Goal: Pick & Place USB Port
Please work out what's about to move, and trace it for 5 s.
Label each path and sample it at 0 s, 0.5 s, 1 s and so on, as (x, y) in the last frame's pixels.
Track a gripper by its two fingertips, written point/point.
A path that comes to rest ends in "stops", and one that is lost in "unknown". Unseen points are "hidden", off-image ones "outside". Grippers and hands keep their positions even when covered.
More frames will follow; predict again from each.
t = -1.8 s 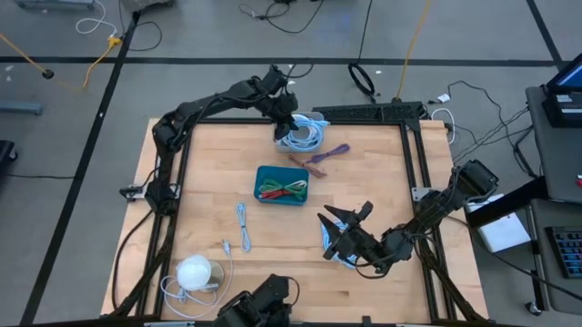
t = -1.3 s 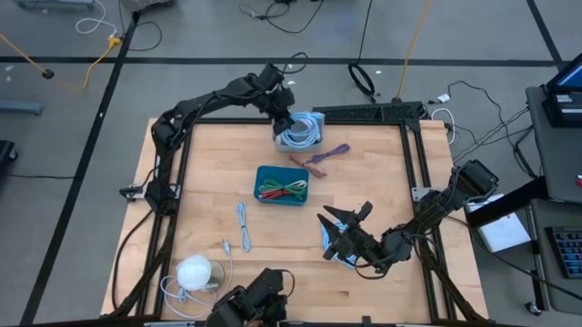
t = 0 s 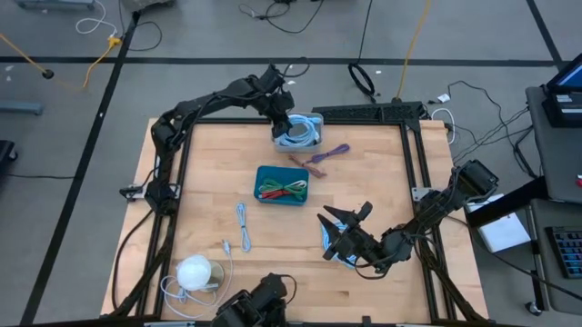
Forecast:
robot's left gripper: (290, 125)/(291, 127) (288, 118)/(290, 125) (287, 113)/(290, 121) (287, 120)/(288, 121) (287, 118)/(289, 124) (290, 112)/(294, 121) (293, 132)/(292, 144) (254, 210)/(252, 225) (232, 200)/(235, 206) (245, 208)/(248, 217) (256, 193)/(259, 202)
robot's right gripper: (318, 214)/(324, 207) (318, 214)/(324, 207) (318, 214)/(324, 207) (318, 214)/(324, 207) (318, 214)/(324, 207) (318, 214)/(324, 206) (324, 203)/(331, 197) (329, 198)/(336, 192) (330, 192)/(337, 187) (332, 184)/(336, 181) (330, 128)/(332, 127)

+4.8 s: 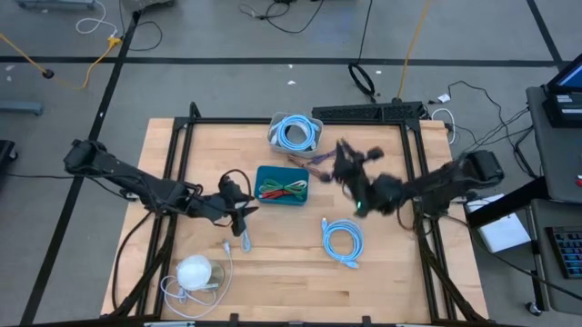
purple cable bundle: (328, 153) (328, 153) (328, 153) (328, 153) (328, 153) (328, 153) (329, 153) (330, 153) hidden (300, 187) (284, 187)
robot's left gripper: (256, 198)/(259, 207) (256, 190)/(259, 199) (254, 187)/(258, 195) (254, 189)/(258, 198) (253, 190)/(257, 198) stops
robot's right gripper: (338, 141)/(341, 139) (327, 162)/(328, 161) (337, 161)/(338, 156) (334, 157)/(334, 150) (339, 153)/(339, 147) (329, 157)/(328, 151) (329, 158)/(328, 153) (341, 150)/(341, 149) (331, 162)/(331, 162) (309, 183)/(309, 182) (281, 182)/(281, 181)

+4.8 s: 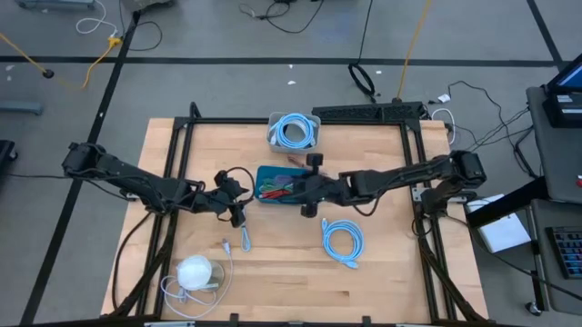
purple cable bundle: (288, 184) (277, 190) (282, 188) (284, 188) (283, 189) (283, 189) hidden hidden hidden hidden hidden
teal container: (281, 185) (282, 185) (287, 185) (289, 185) (289, 185) (289, 185) (289, 185) (289, 185) (289, 183) (289, 174) (289, 176)
robot's right gripper: (292, 178)/(292, 177) (283, 190)/(283, 189) (288, 188)/(289, 187) (288, 186)/(289, 181) (288, 186)/(289, 180) (276, 191)/(276, 189) (269, 184)/(269, 184) (263, 188)/(263, 188) (270, 191)/(270, 191) stops

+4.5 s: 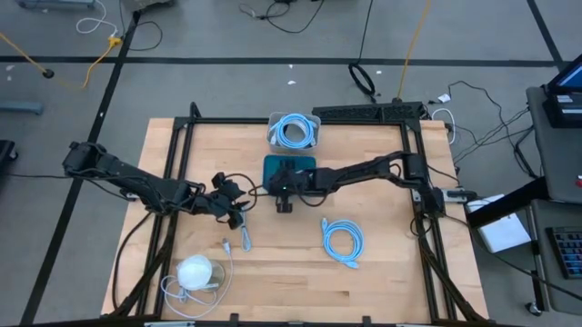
robot's left gripper: (246, 193)/(250, 202) (246, 195)/(250, 203) (246, 195)/(250, 203) (246, 195)/(249, 203) (246, 195)/(250, 203) (240, 199)/(244, 206) (235, 222)/(238, 228) (230, 219)/(240, 228) (240, 220)/(247, 229) (251, 222)/(247, 237) (245, 221)/(239, 231)
robot's right gripper: (273, 186)/(273, 186) (272, 189)/(272, 189) (279, 162)/(279, 162) (294, 157)/(294, 157) (296, 170)/(296, 170) (280, 181)/(280, 181) (304, 191)/(304, 190) (309, 195)/(310, 191) (312, 201)/(313, 197) stops

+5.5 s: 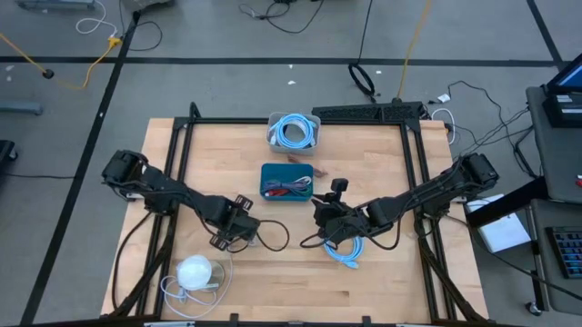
small pale blue cable bundle: (244, 226) (244, 225) (244, 225) hidden hidden (251, 199) (278, 170) (283, 177) (288, 183) stops
robot's left gripper: (239, 219)/(233, 229) (240, 221)/(236, 228) (237, 226)/(237, 227) (238, 224)/(238, 225) (232, 218)/(232, 218) (248, 198)/(248, 198) (276, 170)/(276, 170) (284, 183)/(284, 183) (286, 180)/(286, 182) (285, 168)/(285, 178) (287, 216)/(286, 226)
robot's right gripper: (312, 199)/(313, 195) (312, 199)/(313, 195) (312, 199)/(313, 195) (312, 199)/(314, 195) (313, 199)/(314, 195) (312, 199)/(313, 195) (324, 189)/(325, 186) (338, 178)/(339, 177) (338, 178)/(339, 177) (340, 179)/(341, 178) (341, 181)/(344, 177)

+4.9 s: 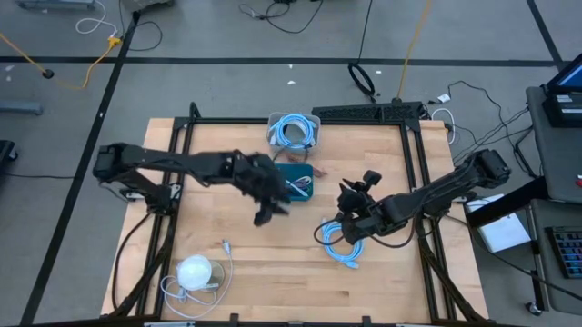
robot's left gripper: (290, 204)/(289, 214) (288, 235)/(286, 246) (286, 221)/(285, 233) (284, 219)/(284, 231) (283, 223)/(283, 235) (288, 225)/(289, 237) (290, 227)/(290, 239) (290, 226)/(290, 238) (293, 224)/(292, 236) (293, 224)/(292, 236) (291, 232)/(290, 244)
robot's right gripper: (341, 182)/(343, 178) (337, 212)/(337, 208) (339, 220)/(338, 221) (339, 200)/(340, 198) (372, 141)/(373, 140) (404, 91)/(405, 91) (388, 123)/(389, 122) (362, 201)/(362, 201) (365, 237)/(365, 236) (357, 232)/(357, 227) (352, 235)/(357, 223)

